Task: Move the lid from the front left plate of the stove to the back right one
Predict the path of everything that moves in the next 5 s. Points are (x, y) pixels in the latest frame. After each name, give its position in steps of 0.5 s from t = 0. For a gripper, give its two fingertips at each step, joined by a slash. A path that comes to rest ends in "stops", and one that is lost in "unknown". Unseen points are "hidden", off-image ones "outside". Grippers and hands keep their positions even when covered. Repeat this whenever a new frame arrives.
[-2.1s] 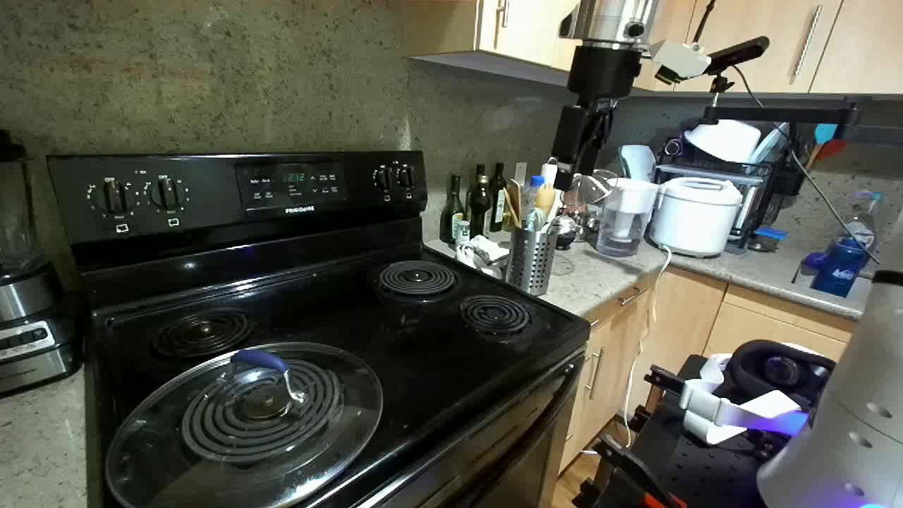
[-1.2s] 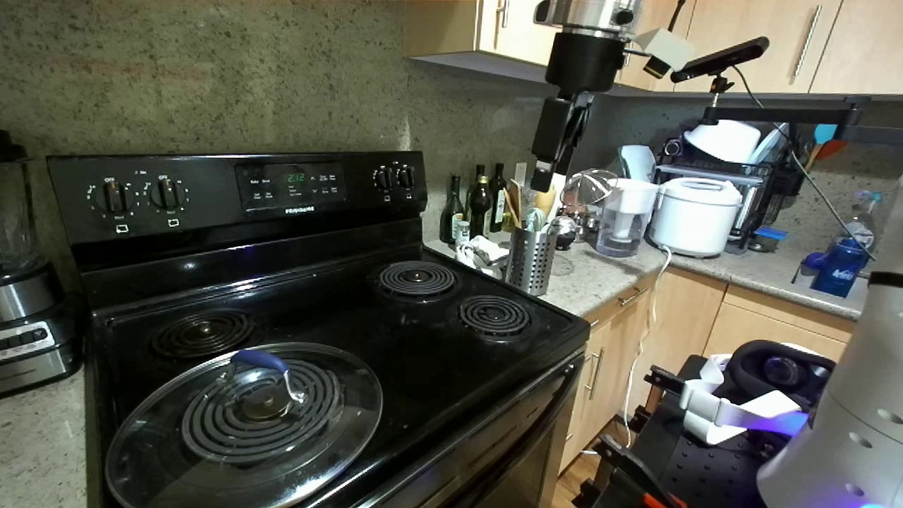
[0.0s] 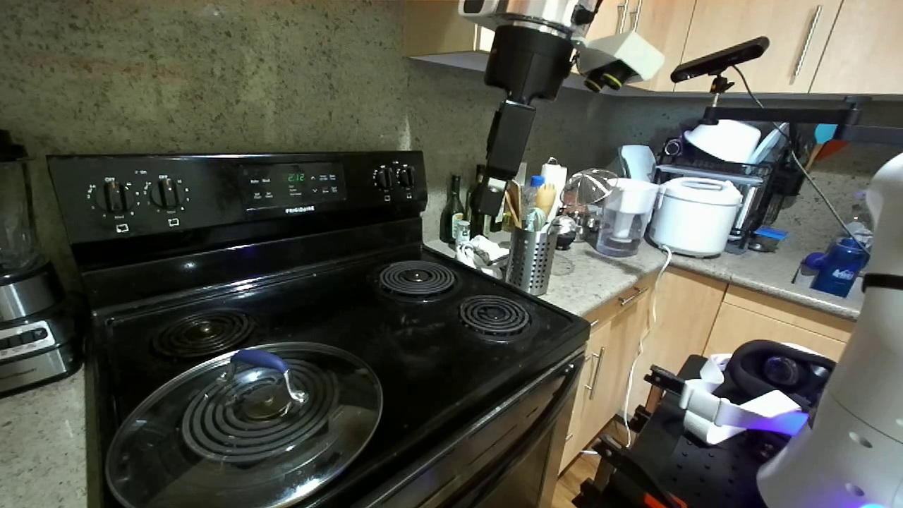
gripper: (485, 193)/(486, 212) (435, 193)/(428, 214) (369, 221)/(353, 245) (324, 257)/(307, 288) (322, 264)/(306, 296) (316, 286)/(297, 321) (299, 303)/(268, 340) (290, 335)/(257, 375) (265, 347)/(232, 392) (251, 339)/(214, 383) (259, 342)/(214, 384)

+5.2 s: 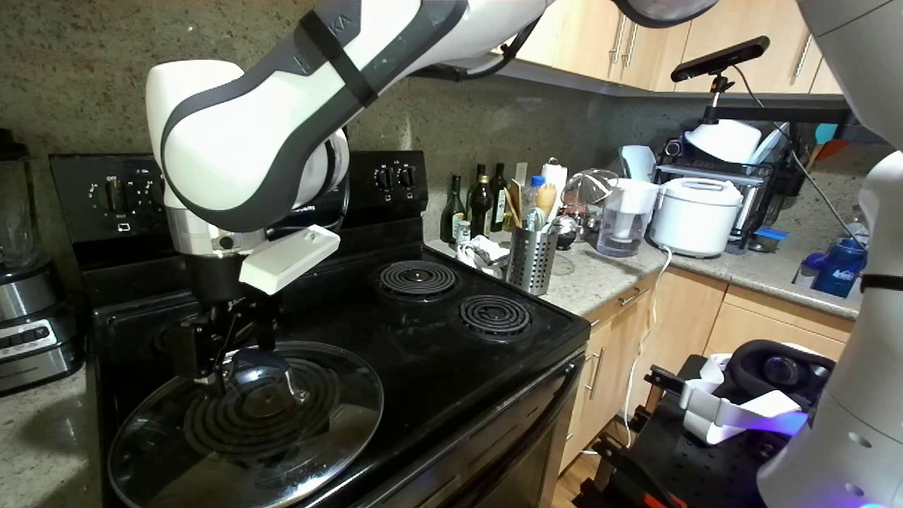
glass lid with blue handle: (246, 425) (245, 425) (244, 426) (243, 426) (233, 432) (218, 421) (234, 404) (246, 377) (262, 348) (284, 310) (303, 271)
gripper: (264, 350)/(218, 393) (263, 367)/(225, 399) (250, 375)/(237, 386) (247, 379)/(243, 383) (239, 383)/(234, 387) (235, 371)/(229, 375) (249, 355)/(244, 358) (259, 332)/(254, 334) (274, 304)/(270, 306) (292, 271)/(288, 272) (315, 231)/(311, 232)

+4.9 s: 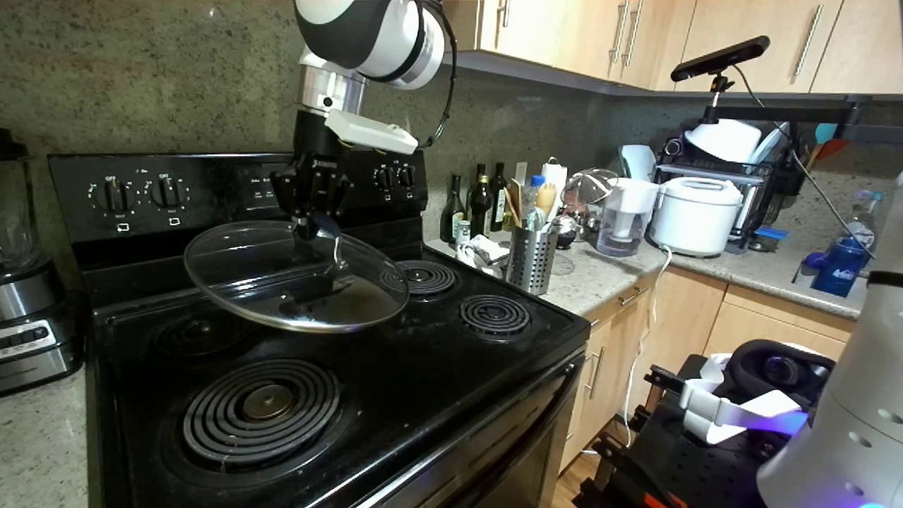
glass lid with blue handle: (296, 275) (321, 259) (327, 258) (333, 265) (340, 274) (352, 269) (371, 252) (391, 241) (402, 243) (409, 253) (418, 262)
gripper: (308, 239)/(303, 240) (332, 225)/(327, 225) (337, 225)/(332, 225) (337, 225)/(332, 225) (345, 251)/(341, 251) (356, 238)/(352, 238) (376, 225)/(372, 225) (400, 213)/(396, 213) (407, 218)/(404, 218) (414, 229)/(410, 229) (422, 240)/(419, 239)

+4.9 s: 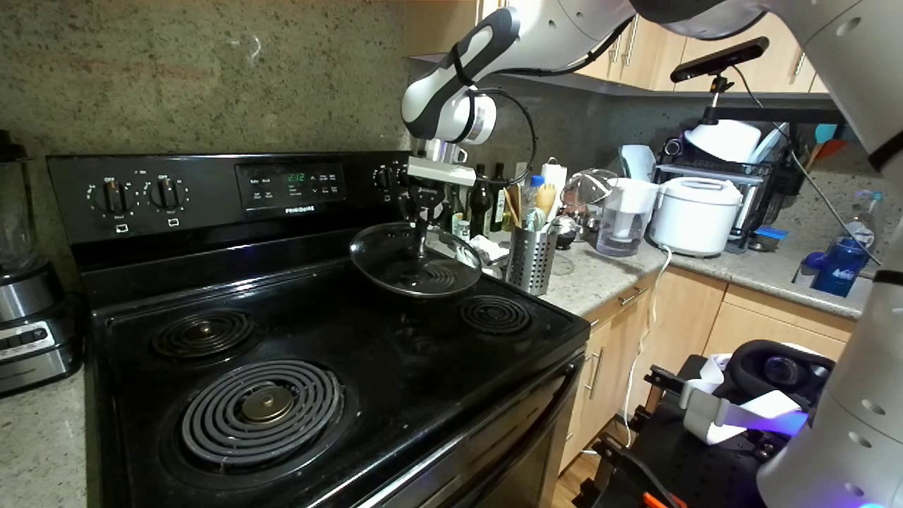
glass lid with blue handle: (416, 260) (424, 270) (427, 283) (430, 286) (427, 285) stops
gripper: (420, 237)/(417, 237) (427, 249)/(424, 248) (428, 259)/(425, 259) (429, 265)/(426, 264) (428, 264)/(424, 264) (423, 260)/(420, 260) (421, 262)/(418, 261) (422, 261)/(419, 261) (421, 260)/(418, 260) (426, 253)/(408, 251) (433, 226)/(398, 219)

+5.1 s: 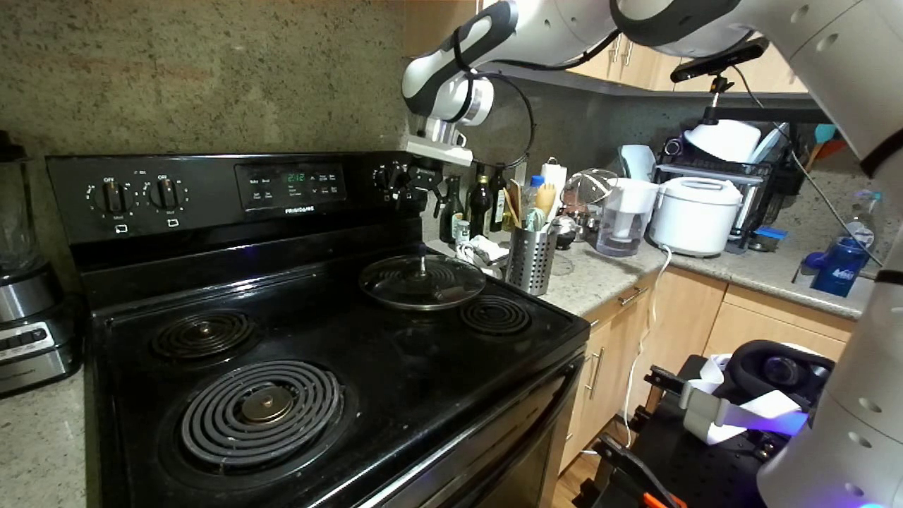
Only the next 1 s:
gripper: (434, 217)/(398, 210) (444, 204)/(406, 199) (458, 209)/(419, 207)

